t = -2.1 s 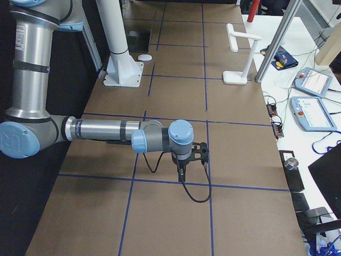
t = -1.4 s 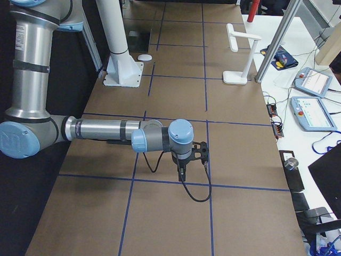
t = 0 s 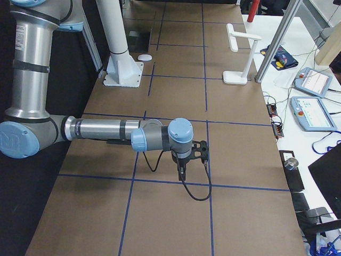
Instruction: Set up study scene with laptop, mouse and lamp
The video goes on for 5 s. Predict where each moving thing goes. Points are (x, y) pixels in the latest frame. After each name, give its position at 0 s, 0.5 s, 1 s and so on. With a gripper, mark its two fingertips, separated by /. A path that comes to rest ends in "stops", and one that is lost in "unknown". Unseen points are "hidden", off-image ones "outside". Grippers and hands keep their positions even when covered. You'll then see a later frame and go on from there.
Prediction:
open grey laptop: (139, 39) (139, 39) (139, 39) (139, 39) (139, 39) (139, 39) (140, 39) (142, 39) (151, 39) (163, 42) (177, 48)
robot's left gripper: outside/(190, 1) (190, 7)/(182, 9) (176, 13)/(166, 12) (164, 20)/(154, 18) (158, 24)/(148, 21) (155, 26)/(147, 23) (151, 26)/(150, 25) (154, 23)/(154, 23) (164, 19)/(164, 19) (177, 22)/(176, 22) (193, 27)/(192, 27)

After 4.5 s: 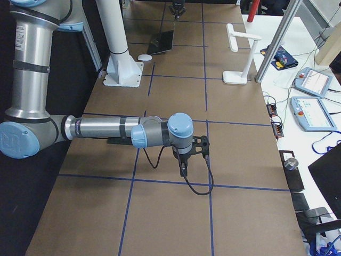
open grey laptop: (163, 42) (176, 48) (190, 54) (198, 59) (201, 64) (203, 66) stops
robot's left gripper: (176, 21)/(175, 21) (192, 27)/(191, 27) (206, 32)/(206, 32) (213, 40)/(212, 40) (216, 50)/(215, 50) (217, 51)/(213, 51) (217, 43)/(206, 44) (216, 32)/(204, 34) (207, 23)/(197, 25) (199, 14)/(192, 18) (192, 6)/(188, 12)
robot's right gripper: (183, 155)/(184, 173) (183, 155)/(184, 173) (183, 155)/(184, 173) (183, 155)/(184, 173) (182, 155)/(183, 173) (182, 155)/(183, 174) (182, 155)/(183, 174) (182, 155)/(183, 174) (182, 155)/(183, 173) (182, 152)/(184, 170) (170, 140)/(170, 157)

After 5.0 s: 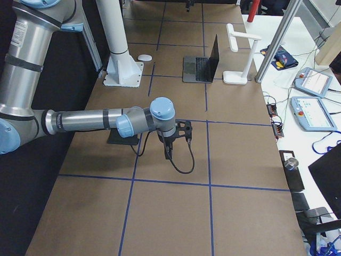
black mouse pad: (124, 136) (124, 136) (124, 136) (124, 136) (124, 136) (124, 136) (124, 136) (125, 133) (127, 131) (133, 128) (147, 125)
robot's right gripper: (171, 140)/(171, 157) (157, 133)/(155, 149) (150, 129)/(148, 145) (145, 132)/(143, 147) (142, 131)/(139, 145) (137, 133)/(134, 146) (135, 137)/(132, 148) (134, 139)/(134, 143) (135, 139)/(135, 139) (147, 128)/(147, 129) (161, 124)/(161, 125)

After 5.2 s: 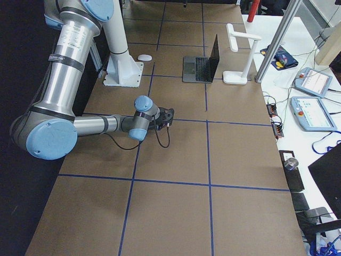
black mouse pad: (151, 124) (167, 113) (184, 102) (197, 93) (199, 94) stops
robot's left gripper: (189, 2)/(185, 7) (189, 1)/(185, 7) (189, 1)/(185, 7) (189, 1)/(185, 7) (188, 2)/(185, 7) (189, 2)/(185, 7) (184, 9)/(180, 14) (179, 20)/(175, 25) (169, 34)/(166, 40) (153, 45)/(150, 51) (148, 51)/(146, 57)
robot's right gripper: (166, 123)/(166, 124) (185, 112)/(185, 112) (200, 97)/(200, 97) (210, 93)/(210, 93) (210, 97)/(210, 98) (211, 99)/(210, 109) (209, 117)/(211, 129) (205, 140)/(208, 154) (198, 155)/(203, 171) (193, 164)/(199, 181) (192, 164)/(198, 182)

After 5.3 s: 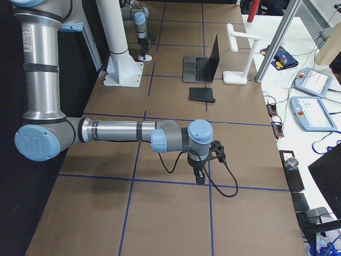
white computer mouse: (144, 58) (144, 58) (144, 58) (144, 58) (148, 57) (151, 56) (157, 56) (170, 60) (182, 68) (191, 79) (196, 88)
robot's left gripper: (148, 53)/(145, 60) (147, 54)/(145, 61) (147, 54)/(145, 61) (147, 56)/(145, 62) (146, 57)/(145, 61) (150, 55)/(148, 59) (159, 54)/(158, 58) (171, 57)/(170, 62) (184, 66)/(184, 71) (194, 80)/(195, 85) (199, 88)/(200, 93)

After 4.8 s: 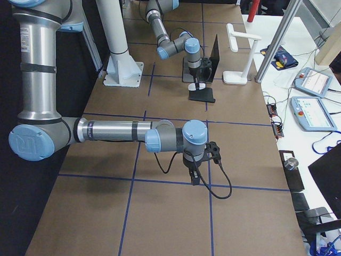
white computer mouse: (197, 86) (196, 91) (196, 95) stops
robot's left gripper: (198, 85)/(199, 91) (199, 90)/(200, 96) (195, 93)/(197, 99) (195, 91)/(196, 99) (195, 85)/(196, 94) (193, 71)/(192, 79) (193, 53)/(189, 60) (199, 33)/(194, 39) (201, 13)/(196, 18) outside/(189, 4) outside

